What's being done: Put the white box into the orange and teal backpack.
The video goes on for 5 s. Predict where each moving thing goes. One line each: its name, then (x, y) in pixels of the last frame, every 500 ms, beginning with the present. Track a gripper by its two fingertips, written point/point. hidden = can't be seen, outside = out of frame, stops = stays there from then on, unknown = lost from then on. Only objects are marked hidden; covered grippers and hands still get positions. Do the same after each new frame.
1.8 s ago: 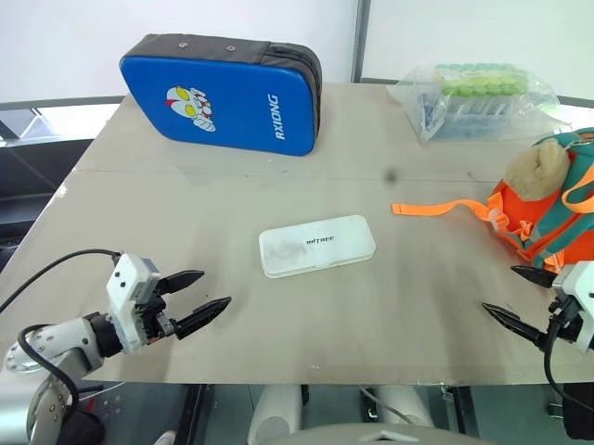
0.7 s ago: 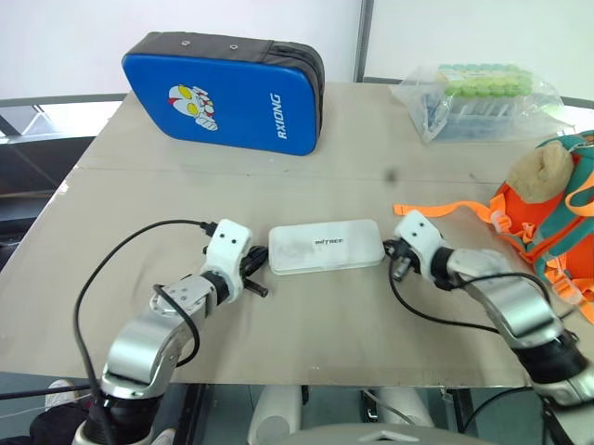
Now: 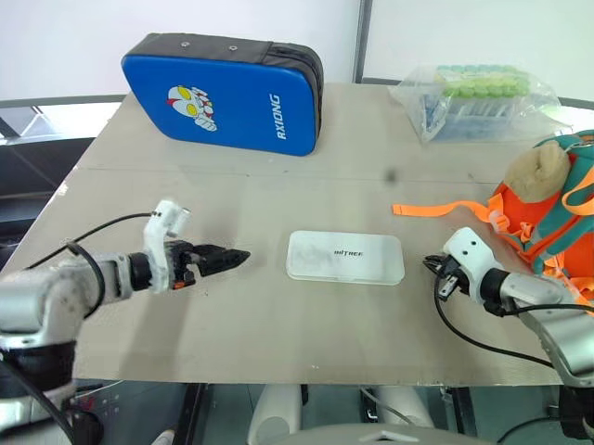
white plastic box: (344, 257) (323, 251) (323, 246) (334, 212) (321, 198) (262, 161) (264, 149) (318, 142) (352, 143) (366, 166) (380, 189)
orange and teal backpack: (568, 208) (568, 208) (568, 208) (568, 208) (570, 199) (465, 185) (425, 186) (454, 196) (476, 205) (486, 219) (495, 233)
beige plush bear keychain: (537, 171) (537, 171) (537, 171) (529, 168) (536, 133) (408, 167) (370, 193) (389, 197) (394, 201) (385, 209) (377, 217)
left gripper: (229, 250)/(251, 254) (297, 254)/(308, 248) (303, 249)/(308, 247) (313, 217)/(318, 214) (304, 205)/(309, 202) (250, 168)/(254, 170) (248, 158)/(253, 165) (296, 151)/(301, 160) (328, 150)/(333, 161) (344, 174)/(348, 184) (359, 198)/(362, 208)
right gripper: (426, 257)/(422, 261) (381, 249)/(380, 254) (405, 232)/(400, 240) (577, 243)/(524, 250) (533, 185)/(529, 191) (435, 193)/(432, 197) (405, 210)/(402, 214) (410, 223)/(407, 227) (407, 228)/(404, 233) (402, 235)/(399, 240) (397, 242)/(394, 247)

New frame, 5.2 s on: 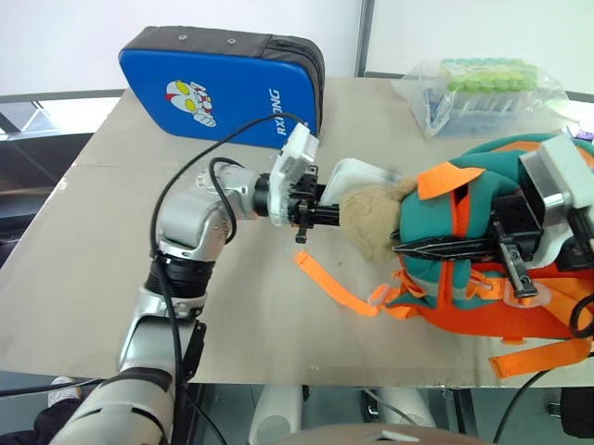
white plastic box: (386, 198) (323, 160) (313, 177) (344, 185) (384, 187) hidden hidden hidden hidden hidden hidden
orange and teal backpack: (499, 238) (452, 198) (425, 201) (423, 206) (424, 206) (412, 191) (416, 189) (411, 185) (386, 166) (369, 156) (357, 150)
beige plush bear keychain: (373, 221) (338, 168) (342, 197) (347, 210) (349, 205) (347, 178) (356, 183) (354, 169) (303, 149) (280, 168) (269, 186)
left gripper: (366, 208)/(368, 218) (312, 162)/(316, 170) (298, 177)/(304, 183) (329, 182)/(333, 189) (362, 172)/(364, 182) (323, 130)/(321, 148) (330, 165)/(351, 173) (349, 168)/(355, 170) (297, 144)/(302, 143) (272, 161)/(276, 158) (260, 180)/(264, 176)
right gripper: (395, 245)/(392, 249) (368, 194)/(364, 198) (372, 227)/(368, 231) (379, 243)/(375, 247) (381, 239)/(377, 243) (382, 208)/(380, 210) (376, 207)/(373, 210) (381, 187)/(378, 191) (392, 153)/(389, 158) (396, 131)/(392, 136) (396, 116)/(393, 121)

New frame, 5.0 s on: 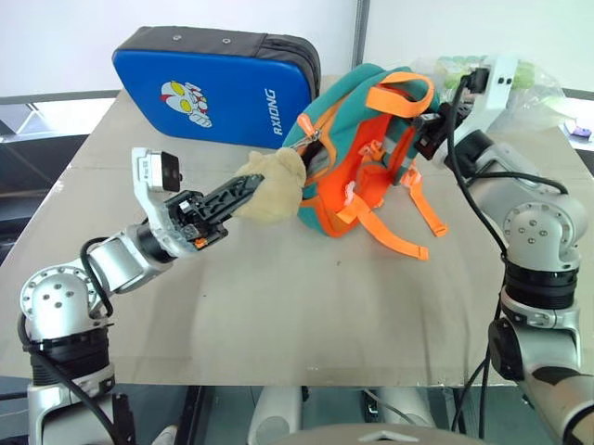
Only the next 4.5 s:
orange and teal backpack: (357, 150) (351, 151) (368, 155) (372, 150) (364, 148) (384, 138) (410, 156) (382, 151) (409, 144) (421, 140)
beige plush bear keychain: (269, 186) (264, 182) (268, 124) (279, 141) (275, 180) (297, 102) (353, 64) (357, 89) (321, 174) (316, 204)
left gripper: (260, 180)/(264, 176) (253, 177)/(257, 173) (255, 115)/(259, 110) (267, 132)/(271, 127) (265, 175)/(269, 172) (283, 94)/(287, 89) (341, 53)/(345, 48) (343, 78)/(349, 73) (312, 169)/(317, 165) (311, 201)/(316, 198)
right gripper: (396, 116)/(393, 121) (391, 112)/(387, 117) (413, 111)/(409, 115) (412, 104)/(409, 109) (406, 108)/(402, 112) (428, 95)/(424, 99) (428, 119)/(424, 123) (422, 120)/(418, 125) (456, 111)/(452, 116) (475, 110)/(471, 115)

